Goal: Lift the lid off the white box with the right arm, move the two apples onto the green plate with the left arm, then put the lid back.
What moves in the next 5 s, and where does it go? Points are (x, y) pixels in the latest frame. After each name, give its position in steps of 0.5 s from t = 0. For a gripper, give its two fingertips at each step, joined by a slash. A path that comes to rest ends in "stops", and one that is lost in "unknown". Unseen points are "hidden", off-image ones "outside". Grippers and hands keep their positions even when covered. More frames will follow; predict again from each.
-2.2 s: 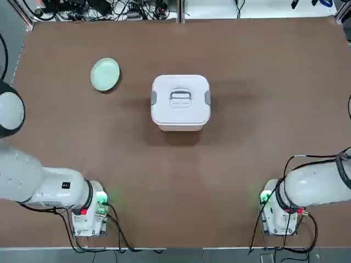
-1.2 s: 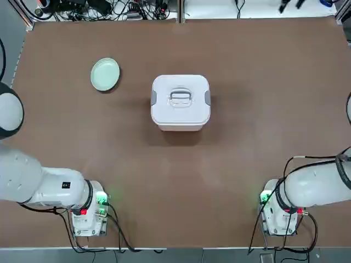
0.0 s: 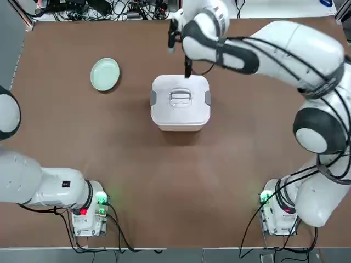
white box lid with handle: (180, 100) (180, 100) (180, 100) (180, 100) (181, 99) (181, 98) (181, 97) (189, 88) (203, 75) (216, 61) (226, 54)
right gripper: (187, 78)/(188, 73) (180, 92)/(181, 87) (179, 99)/(180, 93) (180, 100)/(181, 95) (181, 99)/(181, 95) (181, 97)/(182, 94) (182, 95)/(182, 92) (191, 85)/(191, 83) (205, 71)/(205, 69) (219, 57)/(220, 54) (229, 49)/(230, 47)

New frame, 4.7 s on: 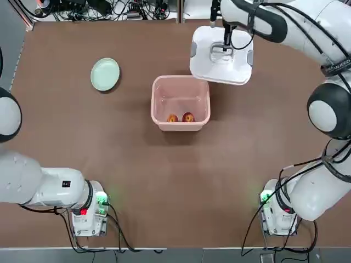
white box lid with handle: (222, 55) (229, 53) (236, 50) (242, 47) (246, 46) (250, 45) (253, 45) (254, 45) (256, 45) stops
left gripper: outside outside outside (141, 40)/(161, 42) (157, 59)/(177, 62) (173, 78)/(192, 81) (180, 94)/(198, 96) (181, 107)/(198, 109) (182, 119)/(199, 121) stops
right gripper: (225, 51)/(225, 49) (232, 48)/(233, 46) (239, 45)/(240, 43) (245, 42)/(246, 40) (250, 41)/(250, 39) (254, 40)/(254, 38) (256, 39)/(257, 37) (258, 39)/(258, 37) stops

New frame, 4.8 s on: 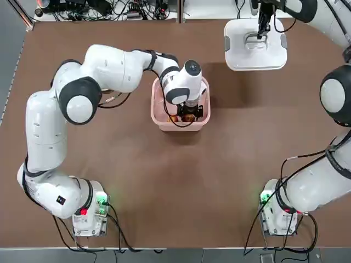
white box lid with handle: (256, 45) (256, 50) (256, 54) (254, 57) (251, 59) (250, 61) (250, 61) (249, 61) (249, 61) (250, 61) (252, 61)
dark red apple: (188, 118) (189, 118) (187, 107) (166, 89) (133, 69) (109, 67) (101, 75) stops
left gripper: (180, 119)/(197, 121) (182, 119)/(195, 121) (180, 106)/(194, 107) (159, 87)/(173, 88) (126, 66)/(139, 68) (103, 65)/(116, 66) (95, 73)/(108, 73) (95, 70)/(109, 71) (108, 64)/(124, 66) (137, 73)/(154, 74) (157, 95)/(174, 96)
right gripper: (259, 39)/(259, 37) (259, 44)/(260, 42) (259, 48)/(260, 46) (257, 51)/(258, 49) (255, 53)/(255, 51) (254, 54)/(254, 52) (253, 55)/(254, 53) (253, 55)/(253, 53) (253, 55)/(253, 53) (254, 55)/(254, 53) (256, 55)/(257, 53)

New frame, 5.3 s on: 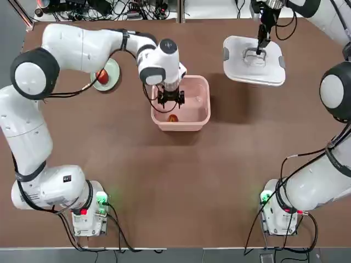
white box lid with handle: (254, 61) (253, 61) (252, 62) (251, 62) (250, 62) (239, 68) (225, 74) (214, 82) (203, 91) (191, 99) (188, 96)
red-yellow apple: (172, 119) (172, 119) (172, 116) (171, 111) (170, 106) (147, 86) (118, 64) (111, 62) (110, 65) (109, 68) (109, 68)
left gripper: (163, 108)/(180, 108) (165, 118)/(180, 118) (165, 115)/(179, 116) (164, 110)/(178, 111) (164, 105)/(177, 106) (141, 86)/(154, 87) (112, 63)/(125, 64) (105, 61)/(118, 63) (104, 64)/(116, 66) (103, 67)/(115, 70) (99, 64)/(112, 68)
right gripper: (258, 55)/(259, 53) (257, 55)/(258, 53) (256, 55)/(257, 53) (255, 56)/(255, 53) (254, 56)/(254, 54) (242, 61)/(243, 59) (228, 68)/(229, 66) (216, 76)/(217, 74) (205, 85)/(206, 83) (194, 94)/(194, 91) (191, 91)/(191, 88)

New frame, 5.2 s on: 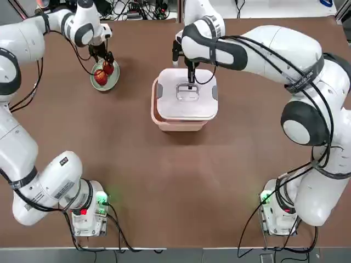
white box lid with handle: (187, 94) (183, 100) (184, 98) (182, 101) stops
left gripper: (97, 62)/(111, 67) (94, 51)/(109, 55) (87, 32)/(103, 35) (83, 24)/(101, 26) (71, 22)/(90, 23) (66, 25)/(86, 27) (63, 26)/(83, 29) (62, 26)/(83, 29) (63, 25)/(83, 27) (64, 22)/(84, 24) (61, 17)/(82, 20)
right gripper: (190, 89)/(190, 87) (185, 95)/(186, 93) (186, 94)/(186, 92) (184, 97)/(184, 95) (183, 97)/(183, 95) (182, 97)/(182, 95) (182, 96)/(182, 94) (182, 96)/(182, 94) (183, 97)/(183, 93) (183, 96)/(183, 91) (188, 86)/(188, 81)

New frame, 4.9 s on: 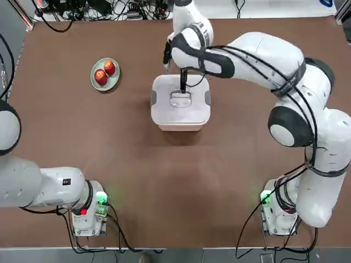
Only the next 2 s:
right gripper: (183, 93)/(183, 88) (207, 59)/(208, 54) (239, 39)/(240, 35) (273, 22)/(274, 18) (307, 5)/(309, 2)

